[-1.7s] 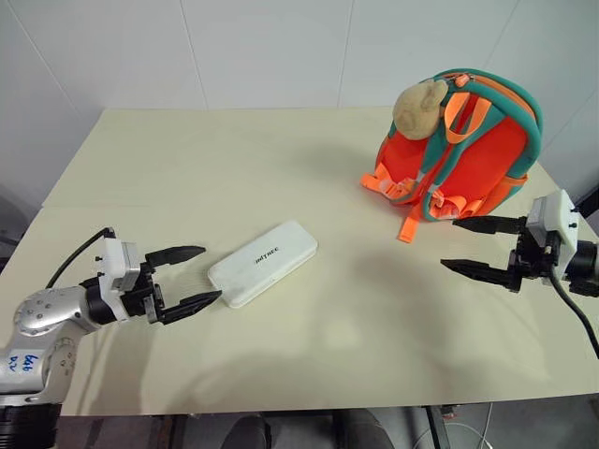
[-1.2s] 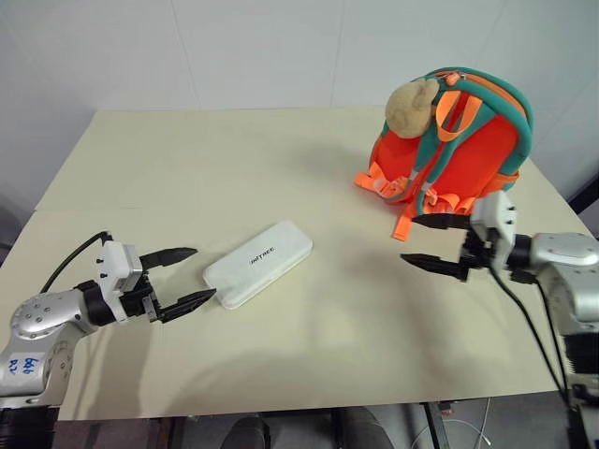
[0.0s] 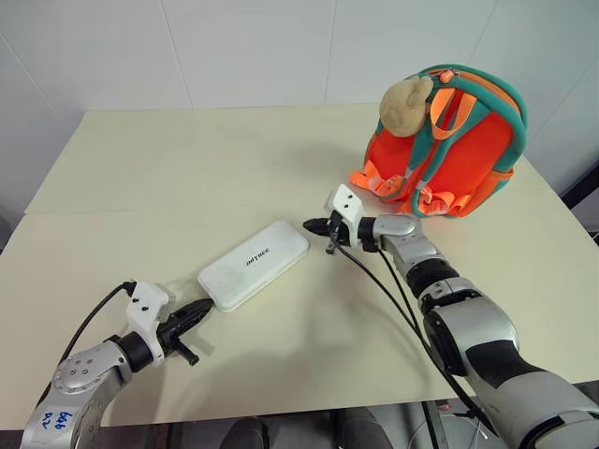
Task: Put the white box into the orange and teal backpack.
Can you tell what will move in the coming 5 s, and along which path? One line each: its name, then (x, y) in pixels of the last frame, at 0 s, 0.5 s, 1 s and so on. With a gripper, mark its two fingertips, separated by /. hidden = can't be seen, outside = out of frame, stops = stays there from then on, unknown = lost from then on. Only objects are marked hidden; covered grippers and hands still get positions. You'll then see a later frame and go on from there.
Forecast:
white box: (254, 266) (274, 271) (297, 279) (324, 294) (333, 298) (333, 299) (334, 299) (336, 299) (341, 299) (343, 299) (337, 297)
orange and teal backpack: (447, 144) (452, 146) (456, 147) (459, 148) (464, 150) (465, 150) (466, 150) (468, 151) (470, 152) (468, 152) (460, 150)
tan plush zipper charm: (405, 107) (410, 108) (414, 109) (417, 110) (422, 111) (424, 111) (425, 111) (427, 112) (429, 113) (427, 113) (419, 112)
left gripper: (212, 300)/(213, 303) (223, 296)/(225, 299) (239, 294)/(240, 298) (261, 299)/(262, 302) (255, 295)/(262, 306) (242, 287)/(257, 308) (264, 287)/(280, 304) (280, 286)/(297, 298) (284, 287)/(303, 294) (285, 290)/(302, 293) (274, 285)/(291, 291)
right gripper: (303, 224)/(303, 226) (326, 243)/(326, 246) (353, 267)/(353, 271) (385, 300)/(385, 303) (407, 292)/(401, 303) (419, 275)/(407, 295) (402, 285)/(389, 304) (393, 291)/(379, 310) (396, 289)/(380, 307) (396, 284)/(378, 303) (391, 284)/(374, 303)

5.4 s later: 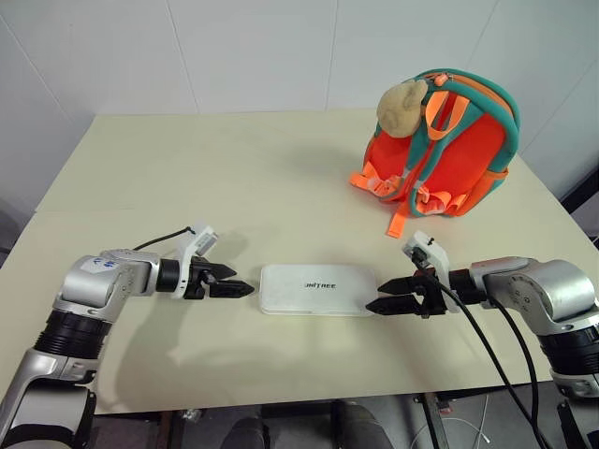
white box: (319, 290) (322, 292) (321, 292) (322, 291) (322, 289) (324, 288) (302, 281) (280, 273) (267, 268) (264, 263) (226, 246)
orange and teal backpack: (442, 146) (452, 143) (452, 143) (459, 146) (463, 147) (459, 146) (456, 145) (453, 144) (447, 142) (444, 141) (417, 159)
tan plush zipper charm: (401, 109) (411, 105) (410, 105) (417, 107) (423, 108) (418, 108) (415, 106) (412, 105) (405, 103) (397, 101) (347, 128)
left gripper: (237, 273)/(255, 289) (245, 288)/(258, 296) (261, 300)/(272, 304) (275, 295)/(286, 299) (294, 291)/(303, 292) (292, 292)/(299, 294) (273, 289)/(280, 290) (254, 286)/(261, 287) (242, 284)/(249, 283) (240, 280)/(247, 279) (208, 265)/(214, 263)
right gripper: (377, 289)/(365, 307) (379, 287)/(364, 307) (379, 287)/(364, 307) (379, 288)/(365, 307) (379, 290)/(364, 310) (383, 298)/(370, 318) (414, 242)/(394, 258) (445, 185)/(419, 197) (447, 145)/(417, 152) (416, 147)/(397, 145) (369, 184)/(360, 182)

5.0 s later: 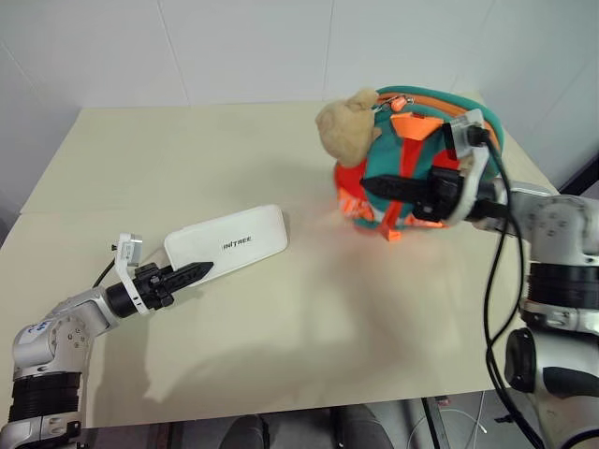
white box: (226, 246) (225, 232) (229, 208) (236, 188) (240, 186) (246, 193) (283, 209) (292, 212) (298, 204) (344, 210) (367, 223)
orange and teal backpack: (417, 159) (392, 206) (385, 224) (382, 223) (383, 223) (383, 224) (387, 228) (384, 230) (379, 225) (381, 225) (385, 225)
tan plush zipper charm: (347, 128) (359, 185) (369, 219) (363, 223) (359, 223) (369, 225) (400, 232) (413, 240) (385, 228) (386, 231) (375, 225)
left gripper: (208, 265)/(214, 263) (204, 256)/(211, 254) (203, 239)/(211, 237) (206, 224)/(214, 224) (213, 218)/(221, 224) (218, 218)/(225, 226) (246, 221)/(251, 234) (253, 216)/(256, 231) (256, 209)/(258, 225) (304, 210)/(303, 227) (350, 220)/(344, 239)
right gripper: (369, 184)/(360, 182) (383, 237)/(377, 237) (389, 258)/(384, 259) (384, 257)/(379, 258) (380, 258)/(375, 259) (380, 259)/(375, 260) (379, 259)/(375, 260) (376, 259)/(372, 260) (373, 259)/(368, 260) stops

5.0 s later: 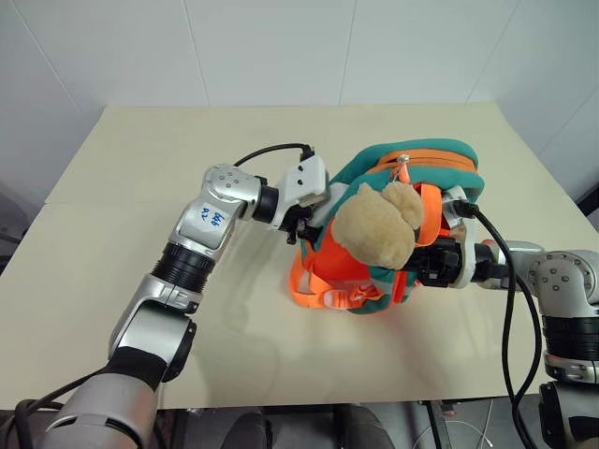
tan plush zipper charm: (375, 225) (376, 228) (374, 229) (373, 230) (372, 230) (370, 232) (366, 231) (376, 232) (383, 232) (351, 219) (301, 207)
left gripper: (350, 220)/(344, 239) (341, 208)/(334, 238) (323, 209)/(321, 223) (315, 217)/(315, 222) (323, 220)/(323, 224) (307, 214)/(306, 224) (310, 197)/(310, 235) (344, 204)/(345, 258) (353, 219)/(352, 251) (319, 205)/(318, 211) (271, 191)/(270, 197)
right gripper: (369, 257)/(364, 258) (367, 257)/(362, 258) (365, 256)/(360, 257) (363, 256)/(358, 256) (362, 256)/(358, 257) (361, 257)/(357, 258) (357, 256)/(353, 257) stops

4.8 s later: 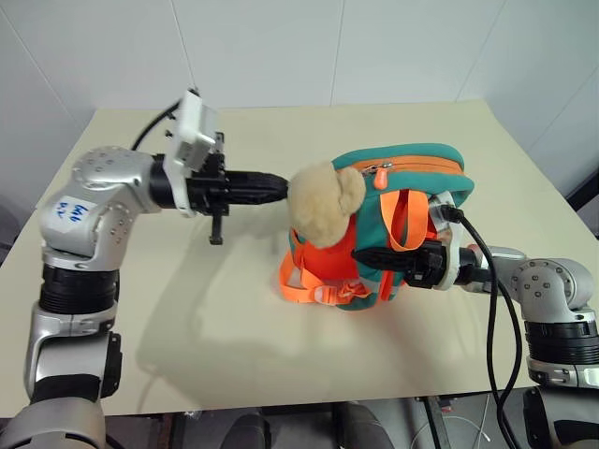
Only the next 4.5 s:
tan plush zipper charm: (324, 203) (268, 213) (270, 213) (272, 212) (273, 211) (279, 212) (278, 214) (268, 224) (272, 233) (276, 242)
left gripper: (291, 186)/(290, 192) (241, 199)/(241, 205) (240, 195)/(243, 214) (239, 191)/(245, 222) (243, 188)/(253, 229) (273, 190)/(282, 232) (276, 197)/(284, 225) (262, 207)/(271, 228) (260, 217)/(267, 250) (258, 228)/(264, 272)
right gripper: (356, 254)/(351, 255) (356, 256)/(351, 257) (355, 257)/(350, 258) (354, 257)/(349, 258) (353, 257)/(348, 258) (354, 257)/(349, 258) (354, 258)/(349, 259) (358, 257)/(352, 259) (379, 250)/(366, 257) (400, 243)/(380, 256)

